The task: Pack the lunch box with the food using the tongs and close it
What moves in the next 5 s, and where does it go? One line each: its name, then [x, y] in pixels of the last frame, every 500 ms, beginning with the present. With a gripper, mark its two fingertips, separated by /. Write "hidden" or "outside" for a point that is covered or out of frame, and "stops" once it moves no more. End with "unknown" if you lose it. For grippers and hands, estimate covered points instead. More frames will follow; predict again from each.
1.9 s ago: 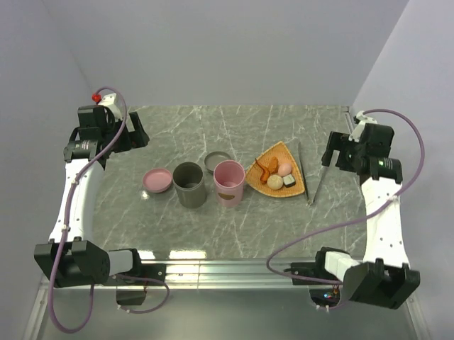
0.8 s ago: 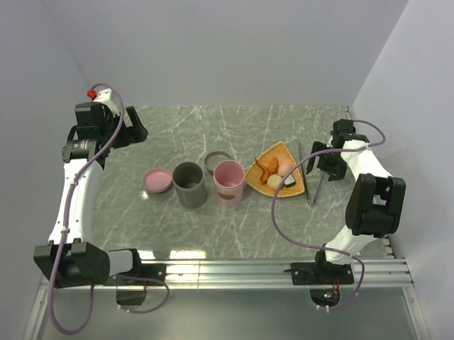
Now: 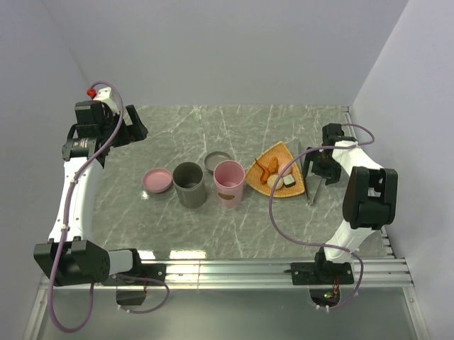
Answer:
metal tongs: [313, 174] [313, 174] [316, 171] [322, 155] [322, 150] [316, 157] [303, 164] [287, 165] [283, 166] [280, 165] [280, 163]
robot's right gripper: [305, 179]/[325, 184] [304, 180]/[324, 185] [308, 180]/[320, 182] [321, 159]/[332, 159] [322, 161]/[331, 160] [323, 169]/[332, 164] [302, 177]/[310, 171] [292, 175]/[299, 170] [288, 175]/[294, 170] [285, 173]/[292, 169] [285, 173]/[289, 170]

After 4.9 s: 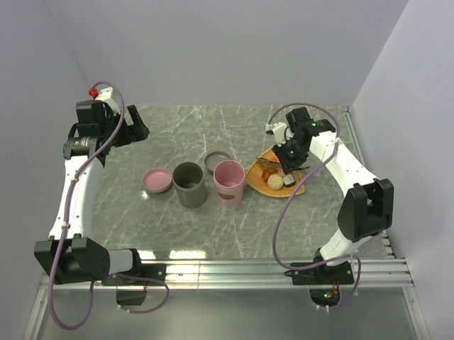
metal tongs: [279, 165] [280, 153] [272, 138] [237, 153] [218, 159] [214, 159] [214, 159] [214, 159] [260, 154] [298, 155] [299, 168]
orange toy shrimp: [265, 171] [262, 157] [246, 141] [207, 159] [189, 166] [187, 166] [187, 166] [191, 179] [192, 183] stops
robot's right gripper: [285, 173]/[289, 170] [287, 163]/[291, 160] [280, 140]/[284, 137] [239, 163]/[241, 159] [223, 168]/[225, 164] [220, 167]/[222, 163] [220, 167]/[222, 163] [219, 169]/[223, 162] [245, 154]/[248, 150] [303, 172]/[308, 169] [299, 177]/[307, 175]

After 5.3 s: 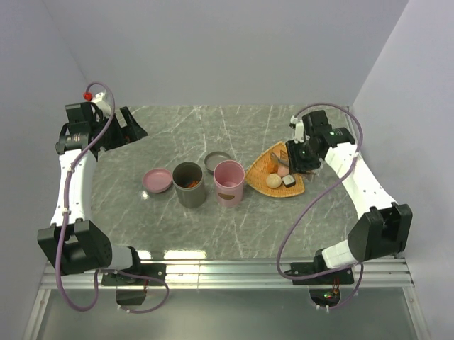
metal tongs: [292, 164] [290, 164] [285, 165] [284, 166] [283, 166] [283, 162] [282, 143] [246, 141] [218, 165] [215, 167] [217, 164]
fried chicken piece: [272, 165] [272, 165] [272, 165] [272, 165] [272, 165] [272, 162] [266, 141] [219, 139] [190, 168] [189, 170] [190, 174]
robot's right gripper: [291, 173]/[301, 171] [288, 171]/[297, 170] [283, 174]/[293, 173] [284, 175]/[295, 174] [282, 176]/[292, 174] [283, 170]/[290, 169] [286, 146]/[293, 144] [249, 156]/[254, 151] [224, 173]/[227, 167] [222, 176]/[225, 169] [220, 177]/[226, 168]

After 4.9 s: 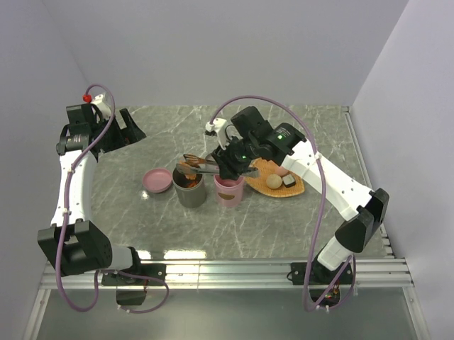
metal tongs: [214, 167] [237, 145] [272, 151] [302, 175] [299, 177] [294, 173] [290, 169] [289, 168] [287, 169] [288, 157] [268, 132]
fried chicken piece: [190, 172] [190, 183] stops
pinkish egg: [282, 170] [282, 170] [282, 170] [282, 170] [282, 170] [279, 162] [278, 162] [278, 162] [277, 163] [274, 149] [243, 119]
robot's right gripper: [221, 177]/[226, 168] [233, 162]/[241, 154] [295, 162]/[306, 159] [303, 185]/[313, 183] [298, 185]/[308, 184] [293, 181]/[303, 180] [288, 177]/[299, 176] [287, 177]/[298, 176] [289, 178]/[297, 177] [289, 163]/[297, 162] [263, 145]/[270, 140]

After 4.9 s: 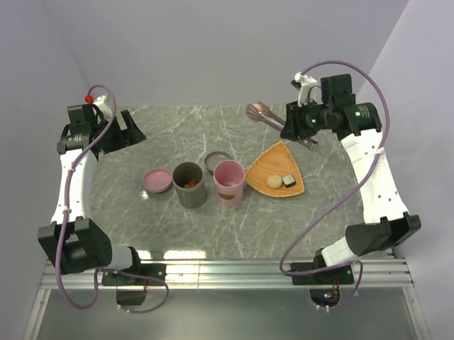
metal tongs: [279, 125] [227, 160] [216, 166] [214, 166] [238, 166] [288, 176] [300, 181] [296, 179] [294, 178] [294, 178] [297, 160]
pinkish egg: [256, 110] [193, 154] [186, 164] [193, 178] [195, 182] stops
round cream bun: [275, 181] [275, 181] [275, 181] [275, 181] [275, 181] [275, 181] [275, 181] [275, 181] [275, 181] [273, 182] [272, 159]
robot's right gripper: [281, 136]/[289, 133] [235, 170]/[239, 163] [223, 176]/[227, 168] [220, 176]/[227, 166] [247, 156]/[255, 148] [305, 174]/[314, 169] [305, 192]/[314, 187] [299, 187]/[309, 181] [298, 186]/[307, 181] [299, 186]/[303, 183] [301, 174]/[304, 172]

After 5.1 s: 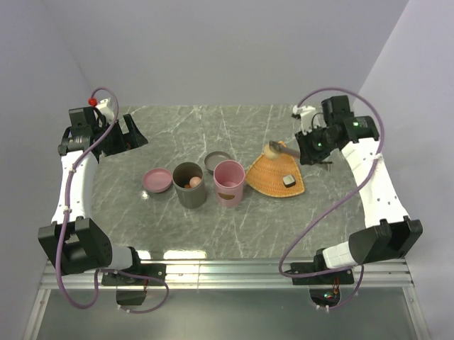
metal tongs: [298, 154] [283, 146] [268, 168] [263, 172] [271, 170] [297, 164] [306, 176] [307, 183] stops
round cream bun: [272, 151] [247, 140] [234, 166] [230, 172] [228, 188] stops
robot's right gripper: [302, 163]/[305, 160] [277, 166]/[279, 162] [271, 184]/[273, 180] [269, 179]/[272, 174] [268, 181]/[273, 174] [295, 171]/[303, 166] [311, 192]/[320, 187] [310, 192]/[320, 187] [305, 193]/[316, 187] stops

